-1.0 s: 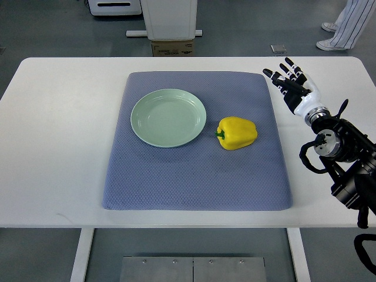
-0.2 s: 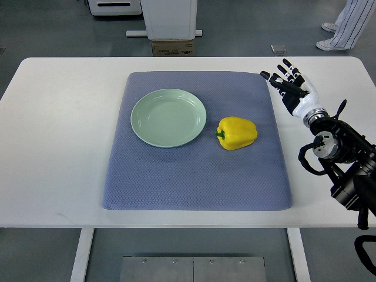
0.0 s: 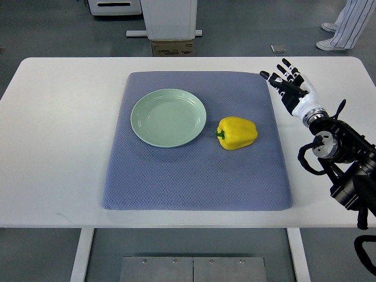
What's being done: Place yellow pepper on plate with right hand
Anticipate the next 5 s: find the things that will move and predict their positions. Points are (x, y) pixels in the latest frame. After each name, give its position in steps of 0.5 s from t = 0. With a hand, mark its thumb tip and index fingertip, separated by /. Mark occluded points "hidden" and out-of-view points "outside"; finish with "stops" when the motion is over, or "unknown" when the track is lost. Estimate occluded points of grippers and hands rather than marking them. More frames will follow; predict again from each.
right robot hand: (261, 72)/(283, 59) (261, 68)/(284, 54) (261, 66)/(284, 52) (261, 65)/(284, 51) (254, 75)/(274, 46) (231, 92)/(235, 44) (225, 122)/(213, 71) (232, 145)/(211, 98) (237, 151)/(216, 108) (238, 149)/(221, 117) (235, 142)/(225, 110)

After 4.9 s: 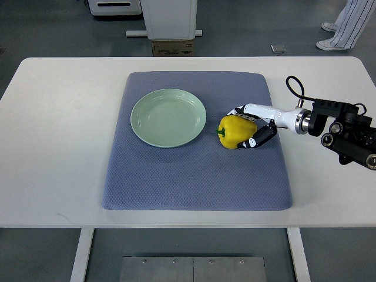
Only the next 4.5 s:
yellow bell pepper: (237, 131) (223, 102) (177, 101) (171, 108) (174, 122) (180, 125) stops
right robot hand: (237, 146)/(227, 114) (222, 118)/(214, 84) (177, 116)/(167, 82) (171, 123)/(160, 89) (174, 135)/(163, 104) (180, 140)/(160, 96) (173, 130)/(157, 80) (211, 91)/(217, 43) (239, 72)/(265, 42) (250, 78)/(277, 59)

